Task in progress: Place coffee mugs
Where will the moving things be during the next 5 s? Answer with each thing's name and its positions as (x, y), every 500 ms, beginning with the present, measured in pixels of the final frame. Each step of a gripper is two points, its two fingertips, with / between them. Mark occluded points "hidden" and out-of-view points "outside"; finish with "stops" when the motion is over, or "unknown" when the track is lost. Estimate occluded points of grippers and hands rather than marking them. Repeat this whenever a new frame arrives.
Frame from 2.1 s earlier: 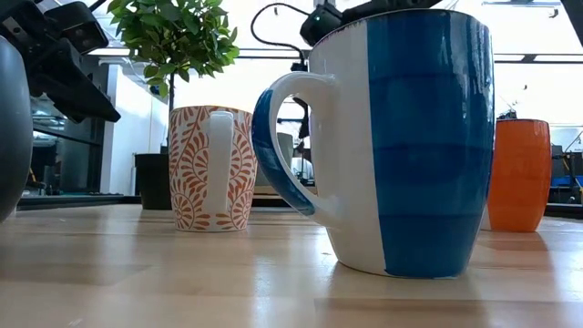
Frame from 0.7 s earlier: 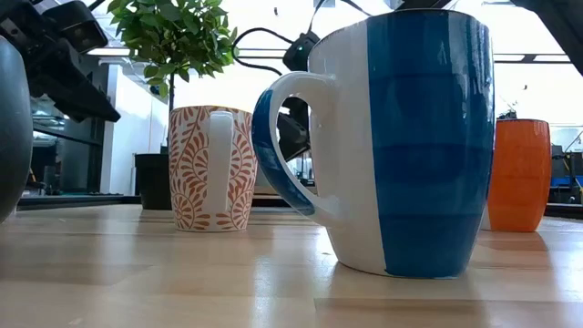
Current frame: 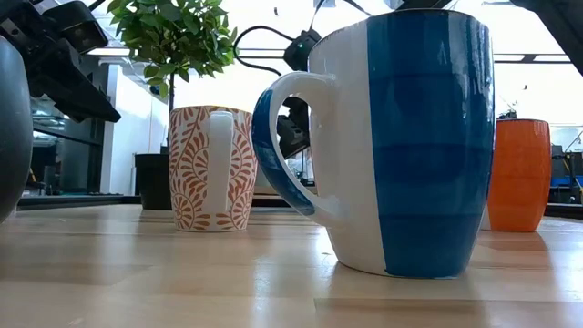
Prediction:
robot's right gripper: (275, 166)/(278, 165) (288, 180)/(290, 179) (385, 149)/(384, 149) (422, 82)/(419, 84) (509, 111)/(505, 112) (497, 144)/(495, 144) (473, 134)/(472, 134) (474, 133)/(471, 135) (467, 158)/(463, 156) (456, 195)/(451, 190) (412, 155)/(412, 155)

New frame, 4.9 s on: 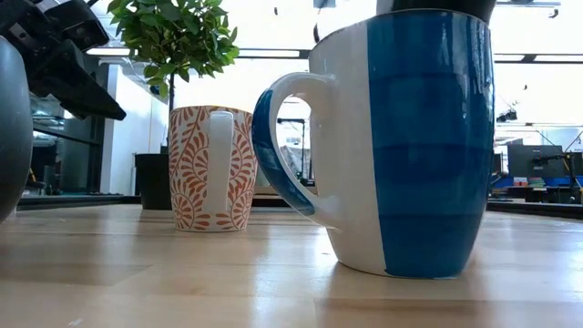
orange and white mug: hidden hidden hidden (309, 142) (308, 147) (306, 148) (306, 155) (308, 159) stops
robot's right gripper: (427, 169)/(427, 169) (352, 117)/(352, 117) (315, 106)/(315, 106) (316, 149)/(316, 149) (314, 152)/(314, 152) (309, 151)/(309, 151) (309, 159)/(309, 159) (312, 164)/(312, 164) (307, 165)/(309, 165) (302, 152)/(306, 151) (317, 137)/(321, 136)

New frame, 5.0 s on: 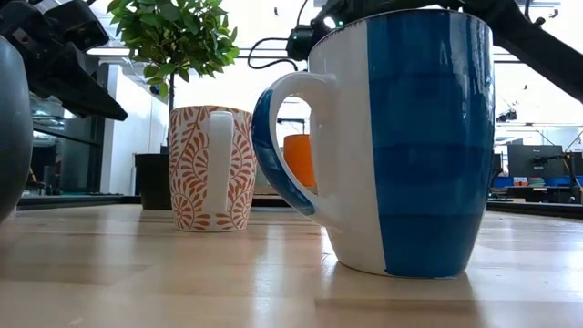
orange and white mug: (306, 160) (306, 160) (306, 160) (296, 161) (287, 161) (277, 161) (268, 162) (262, 162) (258, 162) stops
robot's right gripper: (317, 137)/(321, 136) (336, 139)/(339, 139) (334, 158)/(337, 157) (316, 160)/(319, 159) (305, 158)/(308, 157) (302, 156)/(306, 155) (290, 152)/(294, 152) (287, 166)/(291, 165) (286, 163)/(290, 161) (282, 161)/(286, 160) (318, 160)/(321, 158)

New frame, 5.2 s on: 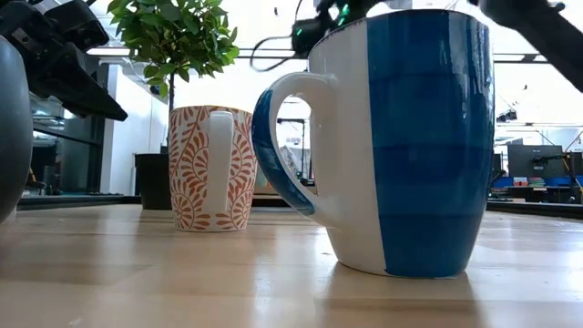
robot's left gripper: (126, 116)/(120, 111) (127, 115)/(121, 109) (132, 114)/(128, 109) (134, 113)/(130, 108) stops
robot's right gripper: (347, 134)/(348, 134) (438, 75)/(436, 82) (551, 106)/(549, 116) (514, 121)/(509, 129) (532, 114)/(527, 125) outside outside outside outside (547, 176)/(547, 176) (402, 95)/(402, 95)

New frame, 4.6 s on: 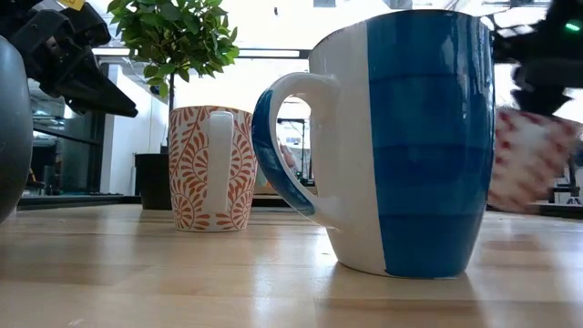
robot's right gripper: (507, 161)/(507, 161) (389, 83)/(389, 83) (373, 107)/(373, 107) (397, 145)/(397, 145) (399, 155)/(399, 155) (402, 155)/(402, 155) (401, 155)/(401, 155) (401, 155)/(402, 154) (403, 155)/(404, 152) (403, 147)/(405, 145) (408, 108)/(412, 110)

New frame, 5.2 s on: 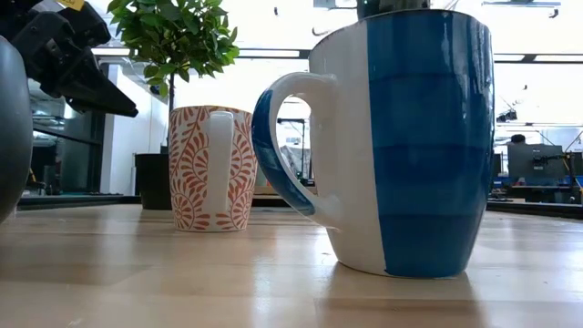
robot's left gripper: (137, 112)/(135, 108) (137, 112)/(136, 107) (169, 48)/(167, 36) (213, 82)/(210, 76) (225, 122)/(221, 118) (227, 143)/(224, 140) (238, 132)/(236, 130) (241, 131)/(239, 130) (245, 128)/(241, 128) (241, 138)/(237, 138) (242, 144)/(238, 144)
robot's right gripper: (404, 84)/(407, 92) (550, 75)/(538, 91) outside outside outside stops

